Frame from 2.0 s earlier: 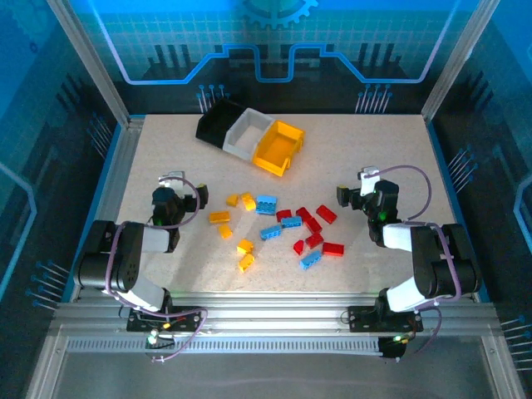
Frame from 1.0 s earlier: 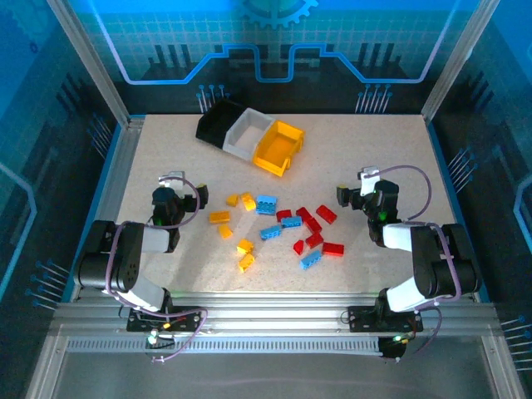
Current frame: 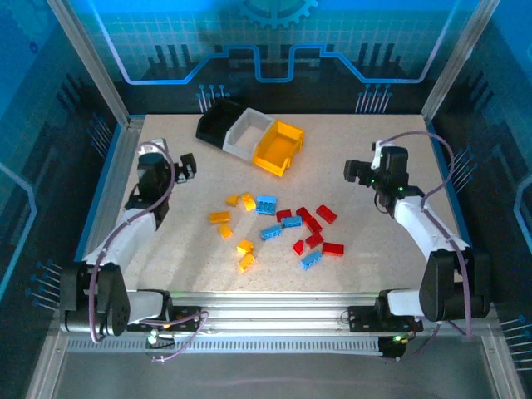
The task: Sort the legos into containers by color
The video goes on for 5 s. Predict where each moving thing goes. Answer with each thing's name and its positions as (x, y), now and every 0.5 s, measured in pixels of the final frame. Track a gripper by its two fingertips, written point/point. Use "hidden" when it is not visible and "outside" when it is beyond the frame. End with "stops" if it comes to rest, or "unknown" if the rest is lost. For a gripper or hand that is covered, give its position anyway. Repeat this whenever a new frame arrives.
red rectangular lego brick: (327, 214) (327, 214) (327, 214) (327, 214) (329, 214) (331, 212) (330, 209) (324, 188) (306, 165) (285, 143) (287, 145)
robot's left gripper: (157, 163)/(186, 157) (166, 185)/(193, 172) (185, 198)/(211, 187) (186, 199)/(211, 188) (186, 200)/(211, 189) (186, 200)/(212, 189) (187, 200)/(212, 189) (195, 201)/(218, 189) (200, 202)/(222, 190) (197, 208)/(219, 196) (196, 212)/(219, 200)
robot's right gripper: (351, 166)/(380, 169) (336, 192)/(364, 198) (320, 217)/(343, 214) (322, 216)/(341, 212) (323, 216)/(340, 212) (326, 213)/(337, 211) (326, 210)/(334, 209) (324, 187)/(331, 190) (293, 142)/(298, 146) (277, 137)/(283, 141) (284, 145)/(290, 149)

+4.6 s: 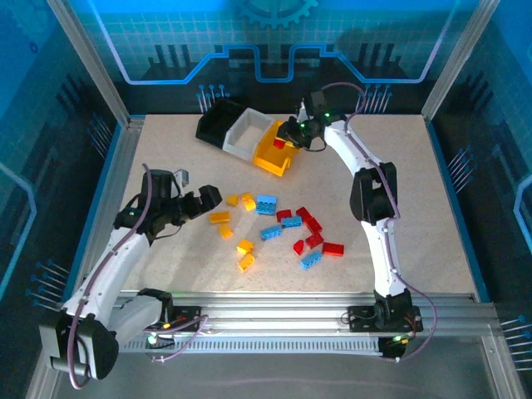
red rectangular lego brick: (282, 140) (289, 147) (296, 153) (303, 165) stops
yellow plastic bin: (278, 148) (280, 149) (286, 151) (295, 154) stops
white plastic bin: (248, 135) (250, 136) (255, 140) (264, 143) stops
black plastic bin: (219, 124) (221, 126) (225, 130) (232, 135) stops
robot's left gripper: (197, 209)/(219, 197) (196, 212)/(219, 200) (197, 212)/(219, 199) (198, 214)/(219, 201) (198, 214)/(220, 200) (203, 212)/(225, 198) (210, 211)/(232, 200) (210, 213)/(232, 201) (211, 214)/(232, 201) stops
robot's right gripper: (277, 138)/(283, 141) (284, 146)/(291, 150) (294, 150)/(301, 153) (298, 151)/(310, 155) (299, 144)/(316, 149) (320, 193)/(339, 197) (329, 224)/(351, 231) (330, 237)/(353, 248) (329, 244)/(355, 258) (326, 247)/(351, 260) (318, 244)/(342, 254)

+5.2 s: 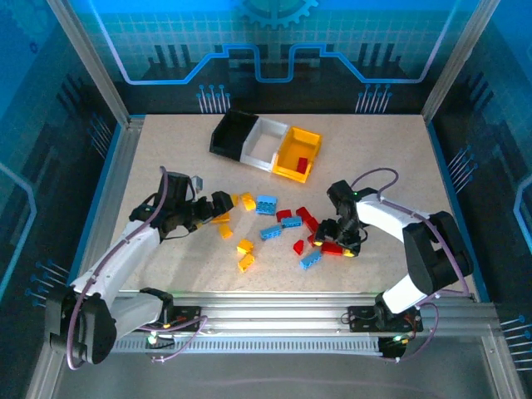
red rectangular lego brick: (332, 249) (333, 245) (335, 242) (337, 239) (322, 212) (307, 184) (293, 156) stops
robot's right gripper: (320, 244)/(344, 253) (325, 245)/(348, 254) (327, 247)/(348, 254) (327, 236)/(345, 242) (304, 173)/(320, 181) (292, 145)/(306, 154) (290, 141)/(307, 153) (290, 141)/(307, 153) (289, 142)/(307, 154) (286, 146)/(305, 157) (292, 166)/(312, 176)

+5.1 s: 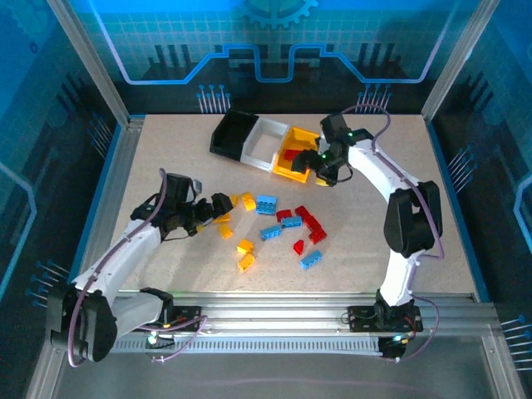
blue lego brick: (271, 233) (271, 233) (271, 233) (271, 233) (271, 233) (271, 233) (271, 233) (271, 233) (265, 211) (259, 189) (255, 169)
robot's left gripper: (209, 222)/(230, 208) (213, 228)/(235, 214) (222, 235)/(245, 223) (230, 240)/(254, 232) (245, 235)/(271, 233) (246, 236)/(271, 240) (255, 227)/(274, 236) (260, 227)/(275, 235) (265, 233)/(270, 235) (257, 221)/(262, 222) (259, 161)/(264, 159)
robot's right gripper: (295, 172)/(315, 181) (303, 202)/(325, 210) (304, 226)/(327, 232) (309, 239)/(333, 245) (317, 247)/(341, 255) (316, 248)/(340, 256) (317, 246)/(340, 255) (320, 245)/(343, 255) (320, 245)/(343, 256) (317, 241)/(340, 252) (315, 239)/(337, 250)

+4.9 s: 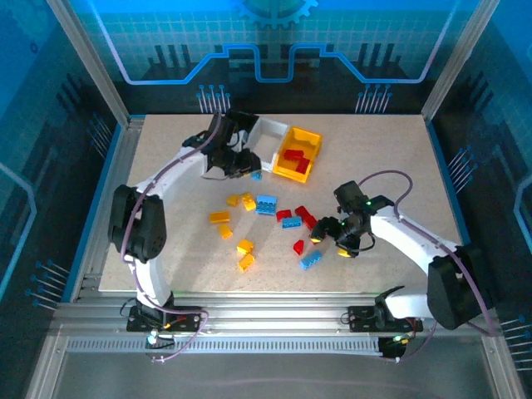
blue lego brick: (254, 172) (260, 155) (264, 143) (263, 145) (268, 153) stops
blue lego brick: (311, 259) (311, 259) (311, 259) (311, 259) (311, 259) (311, 259) (311, 259) (312, 260) (315, 264) (314, 260) (298, 219)
robot's left gripper: (255, 171)/(259, 169) (265, 144)/(269, 142) (263, 143)/(267, 141) (262, 145)/(267, 143) (259, 147)/(270, 142) (249, 154)/(268, 147) (242, 182)/(266, 175) (229, 207)/(254, 202) (227, 211)/(252, 206) (226, 213)/(251, 208) (219, 213)/(245, 208)
robot's right gripper: (315, 240)/(338, 251) (312, 229)/(334, 239) (312, 231)/(334, 241) (312, 234)/(335, 243) (313, 233)/(336, 243) (313, 242)/(337, 251) (306, 251)/(329, 262) (305, 255)/(324, 263) (312, 259)/(323, 263) (312, 254)/(320, 257) (297, 212)/(304, 215)

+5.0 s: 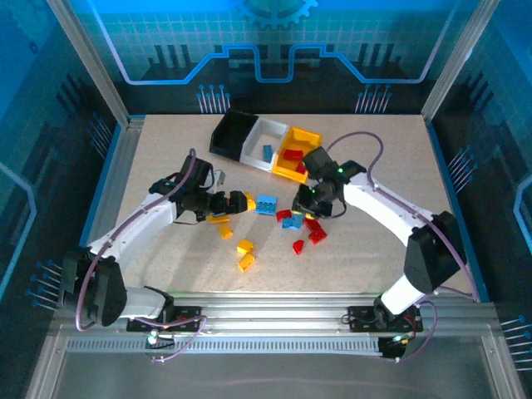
blue lego brick: (298, 219) (281, 168) (269, 144) (270, 146) (275, 143) stops
small red lego piece: (298, 247) (298, 247) (298, 247) (298, 247) (298, 247) (298, 247) (298, 247) (298, 247) (298, 247) (298, 247) (294, 259)
robot's left gripper: (219, 213)/(244, 208) (211, 221)/(236, 215) (205, 230)/(231, 222) (202, 237)/(227, 229) (202, 236)/(228, 227) (206, 236)/(231, 228) (219, 247)/(246, 244) (223, 249)/(249, 245) stops
robot's right gripper: (297, 211)/(303, 214) (278, 154)/(284, 158) (267, 136)/(273, 140) (264, 132)/(274, 139) (263, 131)/(276, 140) (272, 141)/(290, 148) (308, 210)/(328, 213) (314, 226)/(334, 225) (311, 235)/(331, 229) (309, 237)/(327, 230) (312, 238)/(326, 233)

